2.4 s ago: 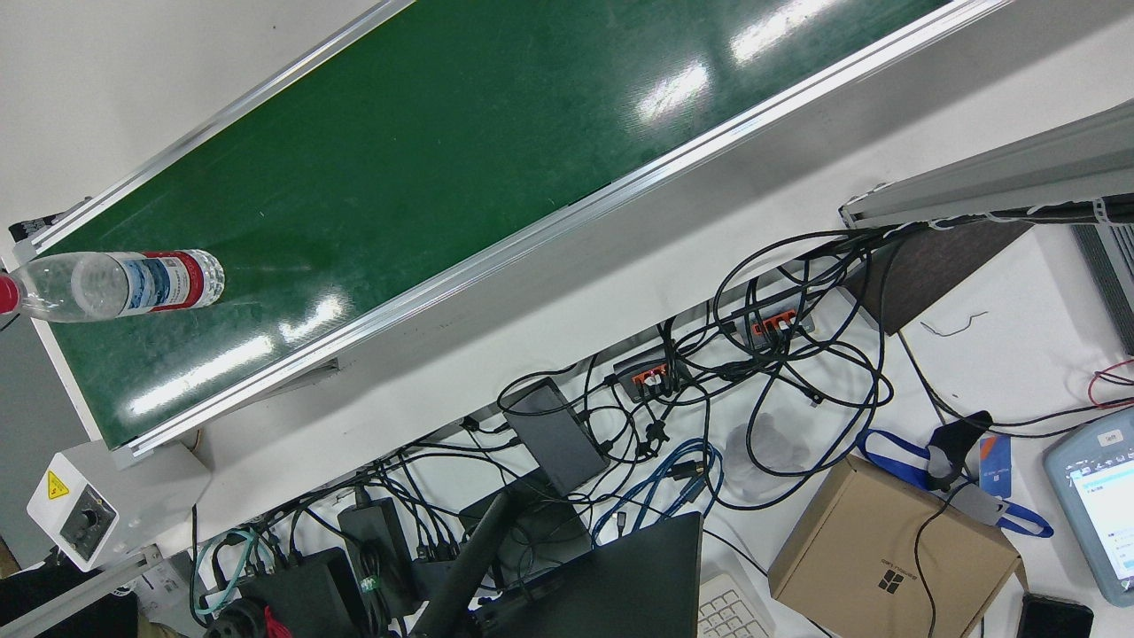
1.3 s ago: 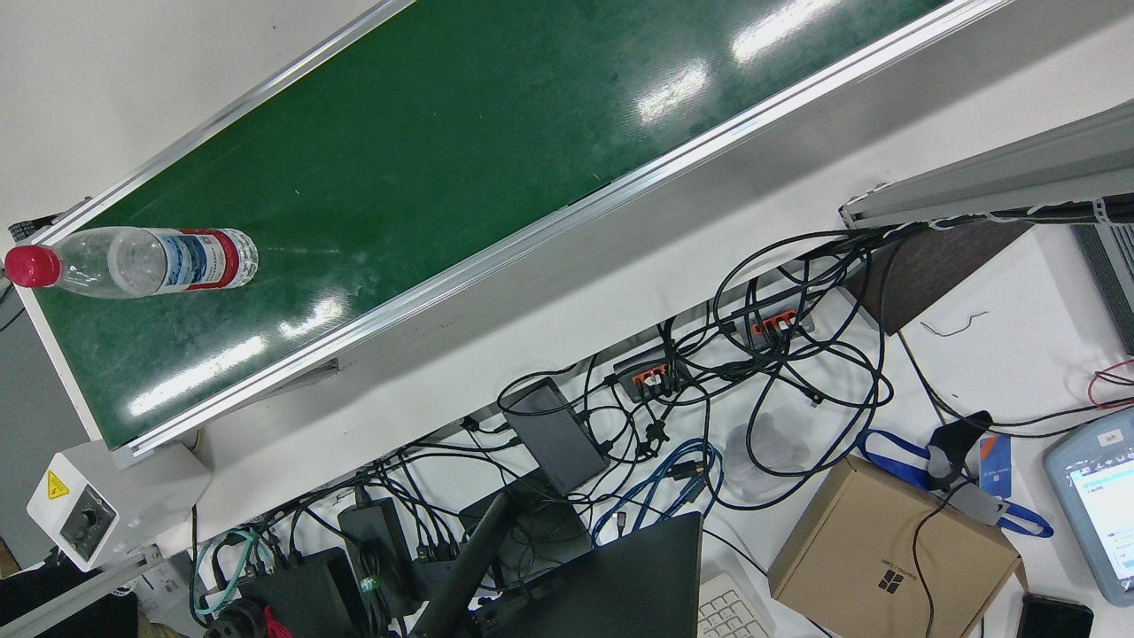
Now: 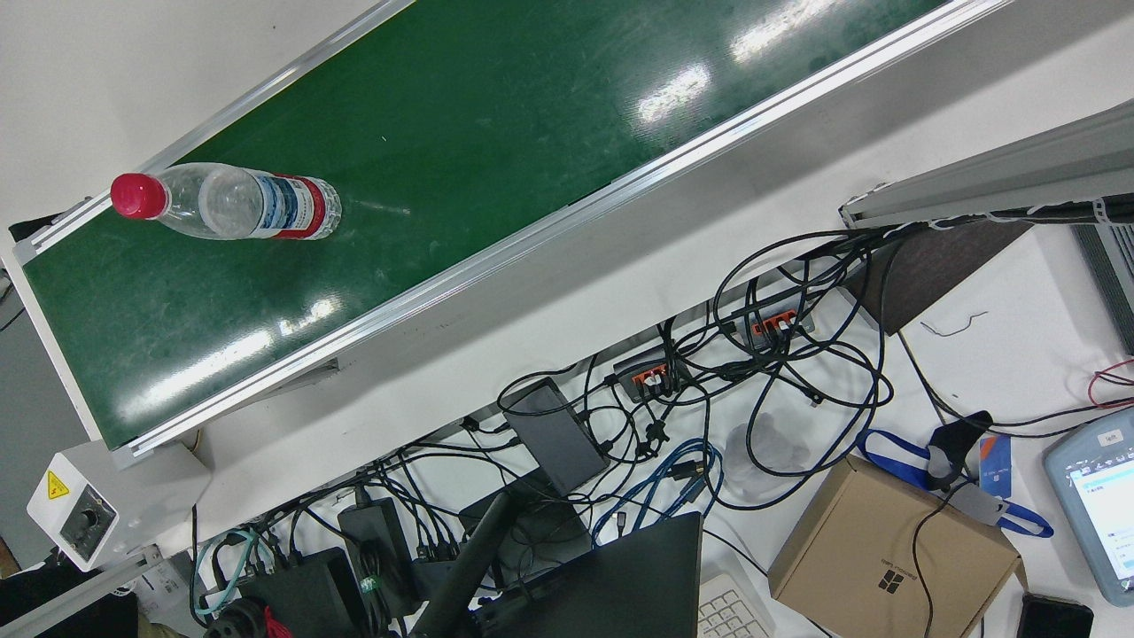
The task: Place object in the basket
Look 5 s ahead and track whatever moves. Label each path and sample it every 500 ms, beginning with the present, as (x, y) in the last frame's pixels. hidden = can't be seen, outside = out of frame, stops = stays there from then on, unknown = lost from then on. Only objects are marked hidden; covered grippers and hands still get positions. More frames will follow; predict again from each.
clear plastic water bottle with red cap: (234, 202) (258, 187) (281, 172) (321, 148) (358, 125) (390, 105) (423, 85) (452, 69) (482, 53) (521, 39) (564, 27)

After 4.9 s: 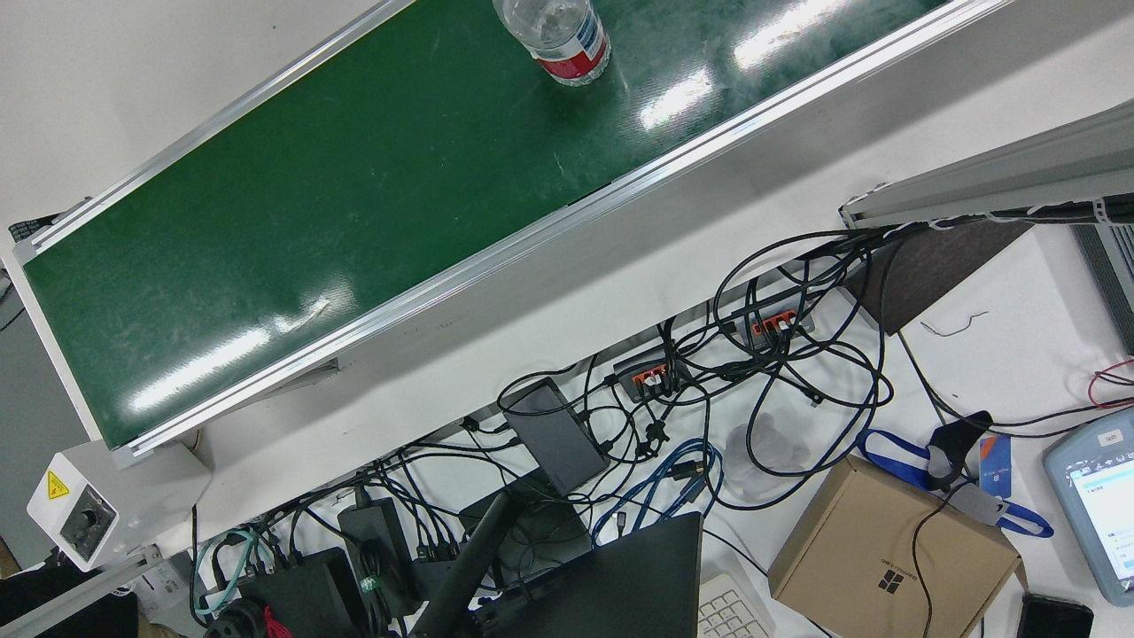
clear plastic water bottle with red cap: (556, 28) (598, 22) (639, 16) (677, 9) (702, 4) hidden hidden hidden hidden hidden hidden

